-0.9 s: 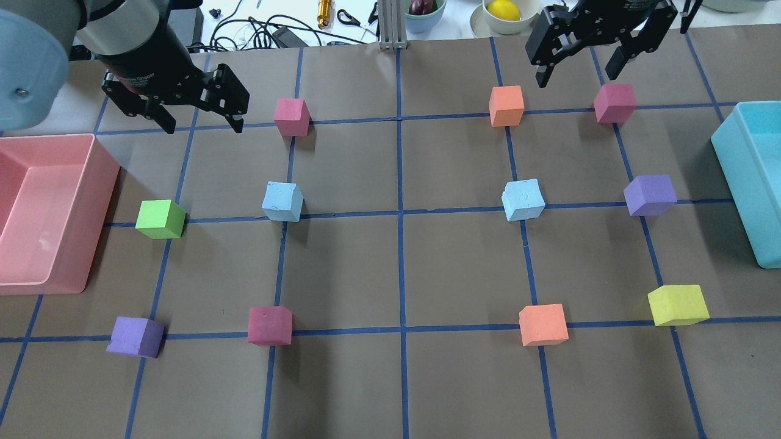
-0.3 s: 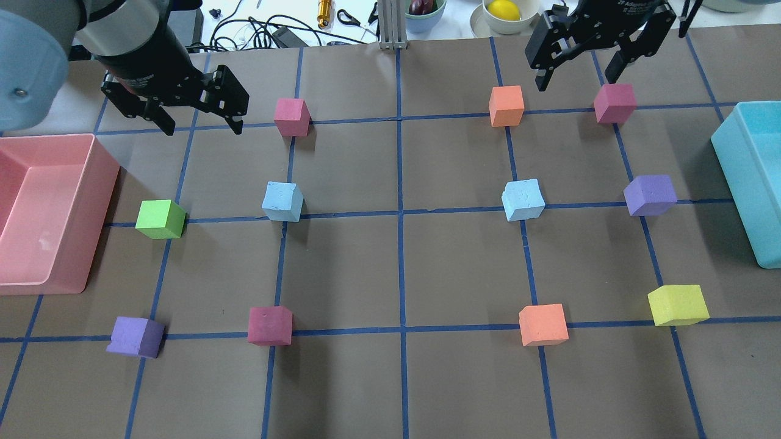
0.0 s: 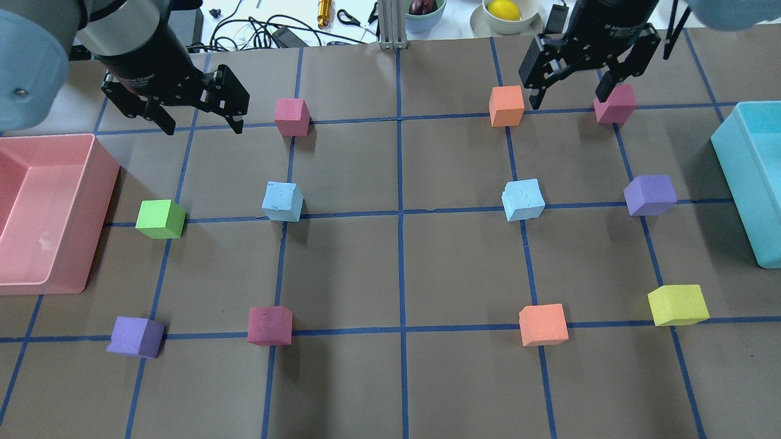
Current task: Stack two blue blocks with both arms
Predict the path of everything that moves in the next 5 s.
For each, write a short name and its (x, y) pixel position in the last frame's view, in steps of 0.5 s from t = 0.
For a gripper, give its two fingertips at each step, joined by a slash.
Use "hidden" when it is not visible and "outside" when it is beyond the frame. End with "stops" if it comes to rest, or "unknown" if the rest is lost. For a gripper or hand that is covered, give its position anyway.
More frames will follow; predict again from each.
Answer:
light blue block: (524, 200) (524, 200) (522, 200) (521, 200) (454, 151) (404, 120) (401, 122) stops
robot's left gripper: (176, 129)/(238, 128) (177, 129)/(239, 128) (178, 130)/(239, 128) (177, 131)/(238, 130) (174, 139)/(234, 137) (185, 164)/(237, 164) (203, 180)/(251, 181) (224, 183)/(267, 184) (250, 189)/(291, 188) (267, 198)/(306, 196) (280, 185)/(302, 183)
robot's right gripper: (535, 106)/(596, 100) (511, 178)/(557, 172) (506, 205)/(545, 199) (502, 193)/(526, 190) (444, 152)/(466, 151) (393, 122)/(413, 120) (386, 125)/(414, 121) (396, 111)/(439, 104) (468, 104)/(524, 92) (523, 150)/(585, 139) (525, 126)/(588, 115)

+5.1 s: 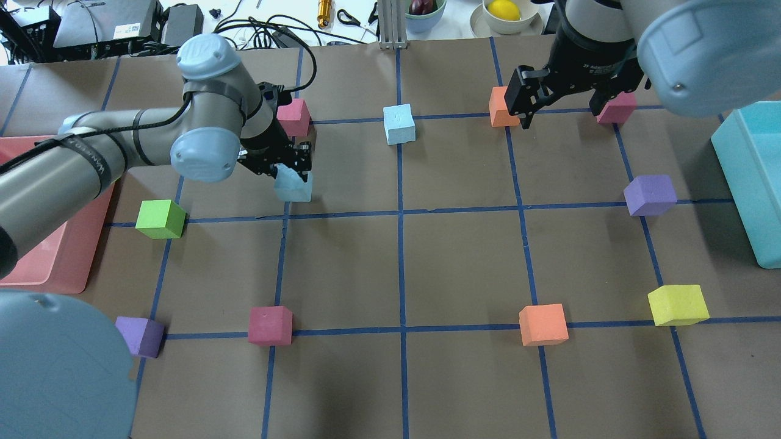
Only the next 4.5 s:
light blue block: (294, 182) (347, 116) (381, 102) (389, 104) (397, 105) stops
robot's left gripper: (289, 169)/(311, 167) (337, 113)/(359, 108) (370, 101)/(392, 95) (380, 102)/(402, 97) (384, 104)/(405, 99) (384, 105)/(408, 99) (368, 96)/(410, 87) (275, 69)/(325, 72) (204, 103)/(268, 108) (192, 139)/(255, 142)

